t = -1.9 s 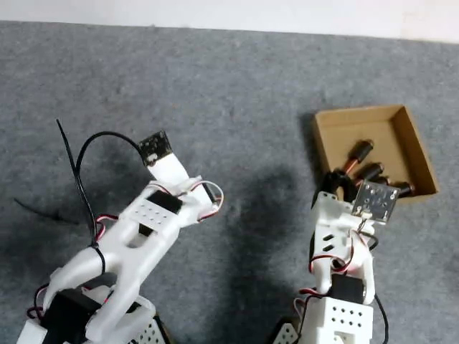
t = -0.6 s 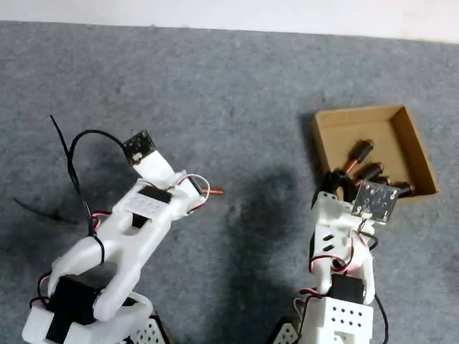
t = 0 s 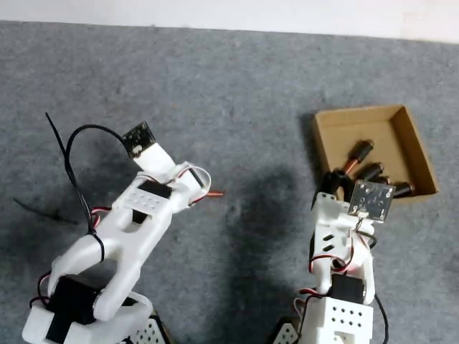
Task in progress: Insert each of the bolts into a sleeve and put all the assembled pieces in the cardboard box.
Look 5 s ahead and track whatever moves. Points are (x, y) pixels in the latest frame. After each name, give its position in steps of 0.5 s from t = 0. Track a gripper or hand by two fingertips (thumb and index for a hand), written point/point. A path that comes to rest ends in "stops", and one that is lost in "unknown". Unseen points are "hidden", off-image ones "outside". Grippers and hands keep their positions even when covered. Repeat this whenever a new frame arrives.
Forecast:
copper bolt: (202, 193) (202, 193) (202, 193) (201, 193) (201, 193) (192, 210) (190, 204) (185, 186) (181, 172) (187, 169) (201, 177)
black sleeve: (338, 179) (338, 179) (338, 179) (338, 179) (338, 179) (338, 179) (328, 180) (281, 182) (246, 194) (229, 203) (228, 205)
left gripper: (179, 179)/(194, 186) (185, 179)/(221, 172) (185, 181)/(222, 171) (179, 188)/(208, 195) (178, 191)/(201, 195) (179, 194)/(186, 195) (178, 189)/(186, 189) (176, 175)/(186, 172) (170, 163)/(182, 158) (175, 160)/(188, 154) (189, 166)/(202, 161)
right gripper: (330, 173)/(345, 176) (330, 173)/(345, 176) (330, 173)/(345, 176) (330, 173)/(345, 176) (330, 173)/(345, 176) (330, 173)/(345, 176) (320, 174)/(335, 176) (272, 178)/(286, 174) (236, 189)/(249, 182) (219, 198)/(232, 189) (217, 201)/(229, 191)

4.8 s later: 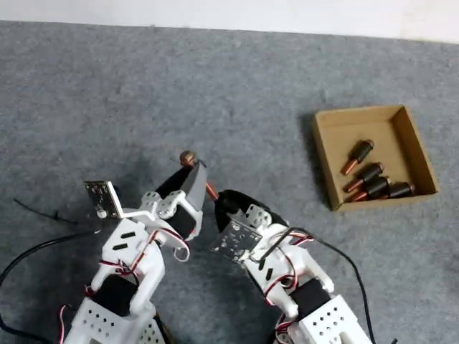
copper bolt: (201, 176) (201, 177) (201, 178) (205, 179) (210, 182) (216, 185) (214, 174) stops
black sleeve: (228, 204) (227, 206) (226, 207) (228, 205) (232, 201) (234, 199) (239, 193) stops
left gripper: (189, 166)/(202, 161) (189, 167)/(202, 162) (189, 167)/(202, 162) (192, 170)/(205, 165) (198, 174)/(210, 169) (202, 178)/(215, 172) (207, 188)/(244, 193) (210, 188)/(252, 195) (212, 185)/(254, 192) (214, 183)/(255, 190) (210, 183)/(250, 188)
right gripper: (217, 201)/(229, 191) (216, 202)/(228, 192) (214, 203)/(227, 193) (215, 201)/(229, 191) (219, 197)/(233, 187) (222, 196)/(236, 185) (226, 192)/(239, 182) stops

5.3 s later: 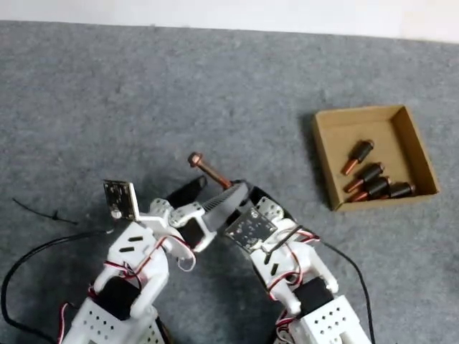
copper bolt: (212, 172) (212, 172) (214, 171) (216, 171) (219, 174) (223, 175) (241, 187) (256, 185) (279, 170) (310, 155) (340, 139)
black sleeve: (240, 192) (240, 192) (241, 192) (242, 192) (242, 193) (243, 193) (247, 192) (255, 183) hidden hidden hidden
left gripper: (204, 179)/(245, 183) (207, 180)/(249, 180) (211, 173)/(255, 173) (215, 167)/(260, 167) (217, 168)/(261, 170) (217, 170)/(262, 172) (219, 170)/(264, 174) (187, 161)/(224, 151) (165, 152)/(198, 134) (162, 153)/(197, 136) (159, 154)/(197, 138)
right gripper: (227, 191)/(240, 181) (227, 191)/(240, 181) (228, 191)/(241, 181) (229, 191)/(242, 181) (229, 192)/(242, 182) (230, 191)/(244, 181) (234, 188)/(248, 179) (243, 176)/(257, 168) (268, 161)/(283, 155) (302, 146)/(317, 144) (336, 132)/(351, 133)

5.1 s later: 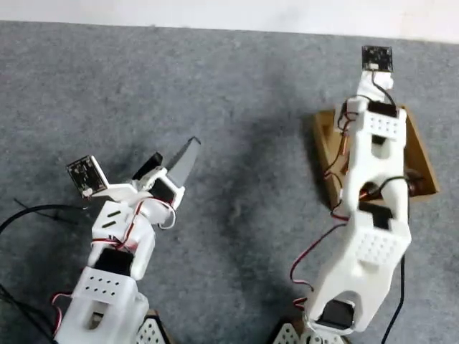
copper bolt: (346, 136) (348, 145) (349, 153) stops
left gripper: (158, 154)/(196, 138) (158, 154)/(196, 138) (159, 154)/(196, 138) (159, 155)/(196, 138) (156, 163)/(182, 154) (152, 172)/(165, 174) (146, 189)/(153, 193) (139, 202)/(147, 204) (139, 212)/(147, 215) (143, 232)/(152, 233) (143, 242)/(152, 243)
right gripper: (343, 129)/(358, 130) (343, 131)/(365, 133) (338, 134)/(365, 136) (315, 142)/(339, 141) (305, 155)/(322, 154) (298, 169)/(308, 169) (296, 176)/(302, 176) (296, 177)/(302, 177) (295, 182)/(301, 182) (294, 202)/(300, 202) (294, 236)/(301, 236)

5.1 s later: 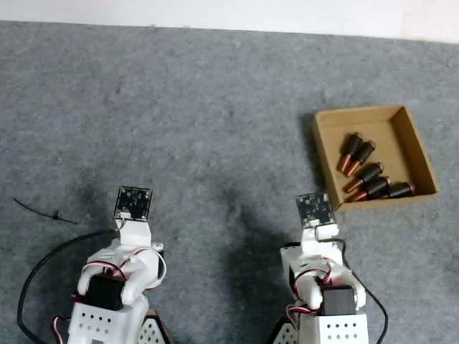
copper bolt: (350, 152) (350, 152) (350, 152) (350, 152) (350, 152) (350, 152) (350, 152) hidden hidden (222, 152) (210, 166)
black sleeve: (352, 145) (352, 145) (352, 145) (352, 145) (352, 145) (352, 145) (352, 145) hidden hidden (219, 143) hidden
copper bolt: (360, 158) (360, 158) (360, 158) (360, 158) (360, 158) (360, 158) hidden hidden (353, 178) stops
black sleeve: (364, 153) (364, 153) (364, 153) (364, 153) (364, 153) (364, 153) hidden hidden (356, 171) stops
human hand: outside outside outside outside outside (353, 171)/(369, 140) (338, 164)/(356, 132) (339, 132)/(345, 111) (304, 109)/(299, 100) (212, 133)/(214, 134) (205, 158)/(209, 148)

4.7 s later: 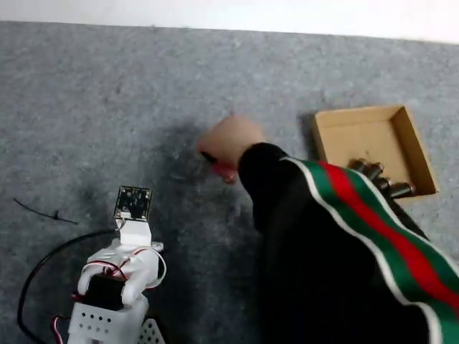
copper bolt: (217, 166) (205, 166) (205, 169) (205, 171) (205, 170) (206, 169) (207, 168) stops
black sleeve: (210, 156) hidden hidden (216, 165) (216, 165) hidden hidden (220, 162) stops
copper bolt: (353, 178) (353, 178) (352, 177) (350, 176) (349, 177) (349, 177) (349, 177) (348, 177) (326, 157) (241, 160) (259, 136)
black sleeve: (356, 171) (356, 171) (354, 169) (351, 168) (349, 168) (348, 168) (348, 168) (347, 168) hidden (233, 175) (237, 180)
copper bolt: (366, 181) (366, 181) (366, 181) (365, 181) hidden hidden hidden (196, 195) stops
black sleeve: (371, 174) (371, 174) hidden hidden hidden (194, 192) (200, 189) (206, 186) stops
human hand: (199, 147)/(209, 149) (209, 165)/(209, 147) (293, 169)/(301, 150) (337, 147)/(349, 130) (270, 137)/(285, 120) (209, 173)/(224, 155) (265, 172)/(274, 153) (322, 170)/(324, 151) (322, 152)/(326, 139) (238, 152)/(238, 143) (258, 122)/(255, 113)

